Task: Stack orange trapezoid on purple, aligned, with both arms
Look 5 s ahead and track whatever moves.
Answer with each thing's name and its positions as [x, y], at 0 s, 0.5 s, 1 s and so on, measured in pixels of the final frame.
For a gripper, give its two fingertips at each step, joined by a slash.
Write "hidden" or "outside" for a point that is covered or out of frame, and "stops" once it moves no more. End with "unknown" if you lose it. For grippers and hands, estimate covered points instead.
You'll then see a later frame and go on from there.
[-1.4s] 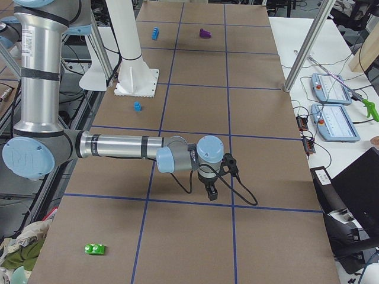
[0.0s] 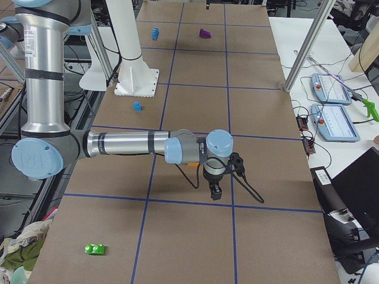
purple trapezoid block: [205, 34] [205, 34] [205, 34] [205, 38] [204, 52] [203, 66] [201, 77] [201, 82] stops
robot's left gripper: [205, 8]/[205, 11] [202, 26]/[200, 30] [199, 31]/[197, 36] [200, 34]/[199, 36] [204, 36]/[203, 38] [194, 62]/[195, 65] [191, 80]/[192, 83] [192, 83]/[192, 86] stops
robot's right gripper: [207, 177]/[213, 196] [206, 178]/[212, 197] [206, 178]/[212, 197] [206, 175]/[212, 194] [204, 174]/[210, 194] [200, 178]/[206, 198] [198, 180]/[204, 199] stops

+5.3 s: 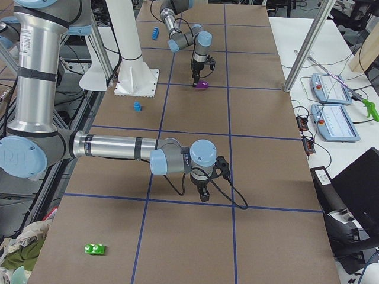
orange trapezoid block: hidden hidden [193, 162] [193, 162] [194, 162] [194, 162] [196, 154] [198, 142] [198, 119] [198, 96] [198, 77]
robot's left gripper: [192, 79]/[192, 87] [193, 71]/[195, 78] [194, 64]/[196, 70] [193, 64]/[196, 70] [193, 64]/[196, 70] [193, 64]/[196, 70] [193, 64]/[196, 70] [193, 62]/[196, 68] [193, 52]/[194, 58] [193, 46]/[192, 52] [193, 45]/[192, 51]
robot's right gripper: [196, 178]/[202, 197] [195, 170]/[200, 189] [197, 158]/[199, 175] [195, 152]/[196, 168] [192, 153]/[193, 168] [191, 156]/[193, 170] [191, 159]/[192, 165] [198, 139]/[199, 144] [202, 102]/[202, 107] [197, 79]/[197, 83] [196, 76]/[196, 80]

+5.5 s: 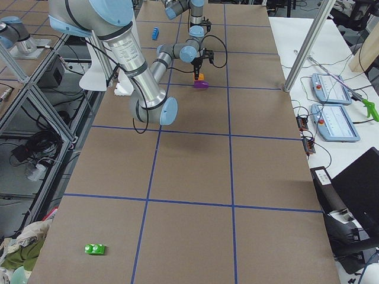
robot's left gripper: [193, 45]/[192, 51] [193, 45]/[192, 51] [193, 45]/[192, 51] [193, 45]/[192, 51] [193, 45]/[192, 51] [193, 45]/[192, 51] [193, 45]/[192, 51] [192, 44]/[192, 50] [193, 43]/[193, 49] [199, 33]/[197, 39] [209, 12]/[206, 17]
robot's right gripper: [196, 76]/[196, 80] [196, 78]/[197, 81] [197, 78]/[197, 81] [197, 78]/[197, 82] [197, 80]/[198, 83] [197, 80]/[198, 84] [197, 82]/[197, 85] [197, 79]/[198, 85] [198, 71]/[200, 81] [201, 86]/[202, 97] [208, 120]/[212, 133]

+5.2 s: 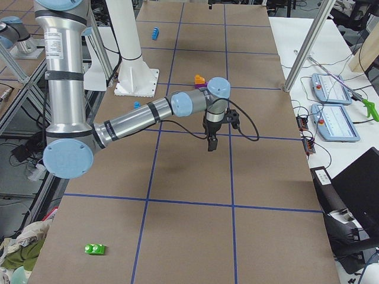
robot's left gripper: [211, 6]/[208, 11] outside/[208, 4] stops
robot's right gripper: [207, 135]/[210, 150] [195, 168]/[196, 187] [193, 172]/[194, 191] stops

